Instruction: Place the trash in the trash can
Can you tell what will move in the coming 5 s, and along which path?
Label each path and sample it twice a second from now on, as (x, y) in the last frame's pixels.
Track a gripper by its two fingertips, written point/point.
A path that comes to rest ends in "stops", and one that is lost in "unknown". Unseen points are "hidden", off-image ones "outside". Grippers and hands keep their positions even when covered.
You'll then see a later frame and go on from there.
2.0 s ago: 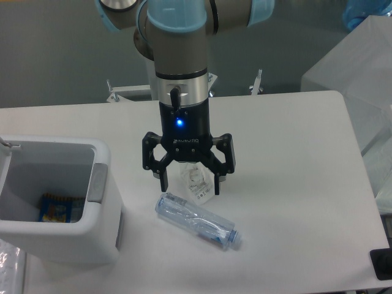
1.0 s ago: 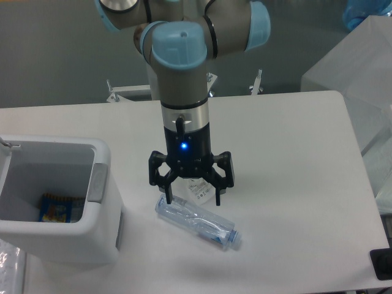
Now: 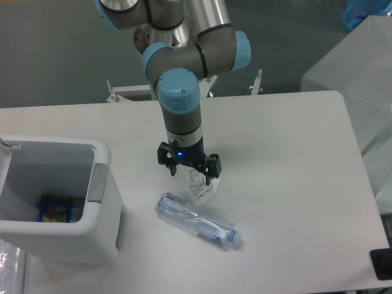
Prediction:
crumpled white plastic wrapper: (198, 181) (198, 181) (199, 181) (205, 178) (210, 177) (207, 184) (185, 181) (123, 163) (58, 159) (36, 172) (47, 192)
gripper: (208, 181)/(176, 173) (212, 179)/(182, 171) (211, 182)/(182, 174) (201, 179)/(192, 176) (204, 178)/(202, 178) (212, 183)/(209, 182) (209, 184)/(204, 183) (133, 155)/(126, 153) (56, 151)/(49, 148) (38, 168)/(30, 164) (50, 181)/(11, 162)

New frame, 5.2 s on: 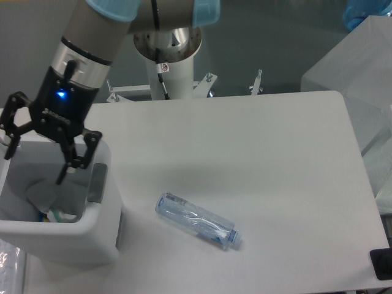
gripper: (53, 179)/(6, 157) (174, 186)/(124, 177) (253, 175)/(217, 187) (271, 181)/(248, 202) (273, 206)/(254, 230) (263, 228)/(244, 253) (262, 232)/(244, 258) (256, 235)/(239, 259) (253, 236)/(238, 258) (250, 235)/(236, 255) (248, 237)/(235, 254)

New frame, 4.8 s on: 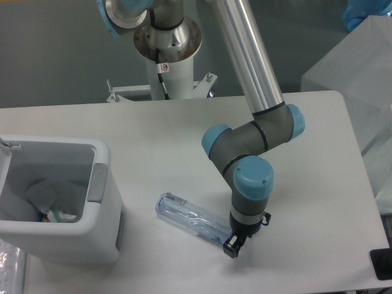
clear plastic bottle: (197, 221) (197, 221) (197, 220) (198, 219) (207, 218) (225, 216) (237, 209) (186, 189) (95, 178) (62, 176) (37, 176)
gripper: (249, 236)/(235, 255) (247, 236)/(235, 254) (246, 238)/(235, 252) (244, 240)/(237, 250) (246, 240)/(239, 250) (276, 233)/(268, 244) (315, 214)/(300, 224) (252, 194)/(226, 202) (116, 192)/(84, 195) (63, 189)/(32, 190) (46, 197)/(17, 197)

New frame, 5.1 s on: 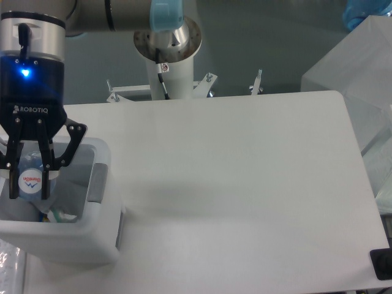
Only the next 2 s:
clear plastic bottle: (34, 176) (37, 175) (40, 185) (40, 196) (37, 197)
gripper: (45, 197)/(16, 197) (49, 192)/(20, 192) (56, 197)/(25, 198) (62, 193)/(33, 193) (100, 182)/(40, 184)

